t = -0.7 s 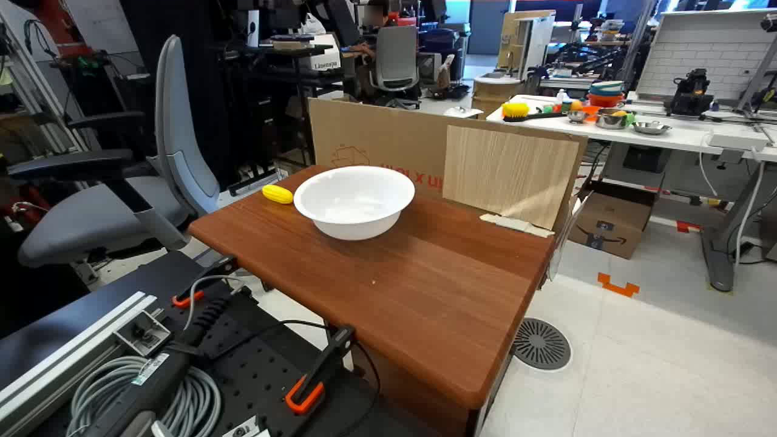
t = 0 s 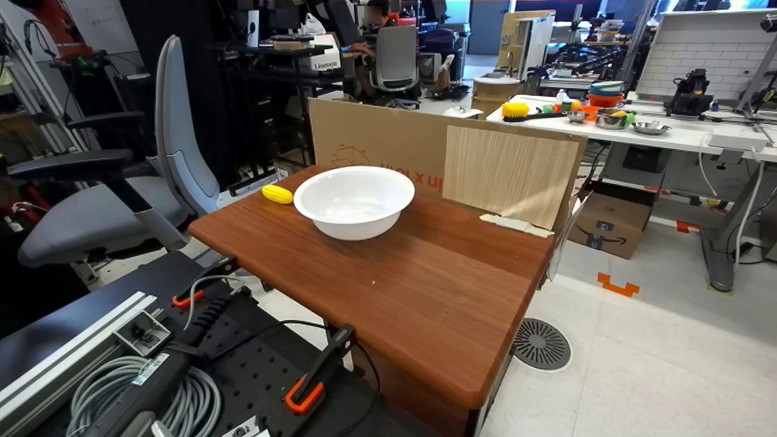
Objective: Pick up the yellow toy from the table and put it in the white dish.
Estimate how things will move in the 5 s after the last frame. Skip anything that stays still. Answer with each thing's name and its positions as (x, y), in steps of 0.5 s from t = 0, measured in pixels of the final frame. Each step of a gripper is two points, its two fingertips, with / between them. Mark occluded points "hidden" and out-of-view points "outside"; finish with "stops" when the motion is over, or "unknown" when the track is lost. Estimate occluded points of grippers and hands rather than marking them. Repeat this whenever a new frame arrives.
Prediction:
gripper: (433, 19)/(354, 44) (401, 39)/(323, 60) (353, 84)/(289, 95) (315, 145)/(260, 155) (292, 179)/(246, 193) (313, 166)/(285, 184) (308, 166)/(284, 184) (312, 186)/(289, 203) (316, 191)/(292, 206) stops

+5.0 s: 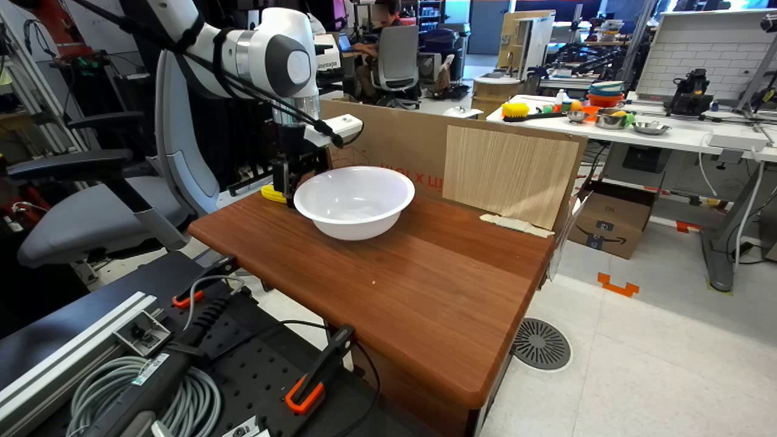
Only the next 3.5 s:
yellow toy corn: (277, 194) (277, 194) (277, 193) (277, 190) (284, 159) (304, 131) (345, 163) (347, 195)
gripper: (318, 191)/(293, 206) (307, 189)/(280, 202) (284, 187)/(256, 199) (276, 191)/(263, 196) (269, 162)/(257, 166) (309, 123)/(295, 127) (352, 164)/(337, 166) (357, 183)/(333, 184)

